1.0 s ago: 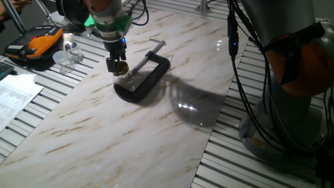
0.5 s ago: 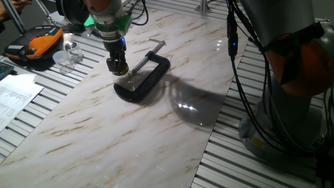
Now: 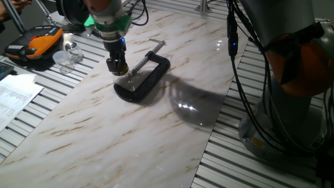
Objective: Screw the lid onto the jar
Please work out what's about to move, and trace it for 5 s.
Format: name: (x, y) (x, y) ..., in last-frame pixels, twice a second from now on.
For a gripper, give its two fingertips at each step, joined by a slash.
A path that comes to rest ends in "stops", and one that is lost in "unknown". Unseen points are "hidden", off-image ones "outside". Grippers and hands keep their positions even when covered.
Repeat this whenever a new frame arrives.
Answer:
gripper: (117, 74)/(122, 62) (117, 74)/(123, 62) (117, 74)/(123, 63) (116, 74)/(123, 63) (116, 74)/(124, 63) (115, 73)/(125, 63) (115, 73)/(126, 63) (114, 72)/(127, 63) stops

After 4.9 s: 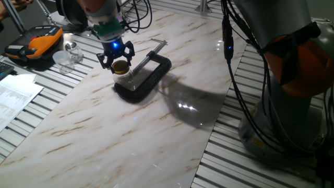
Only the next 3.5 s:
gripper: (114, 71)/(129, 65) (111, 72)/(130, 63) (110, 71)/(128, 61) (105, 72)/(122, 61) (105, 73)/(119, 61) (110, 69)/(119, 58) (115, 64)/(119, 58) (120, 62)/(120, 62)

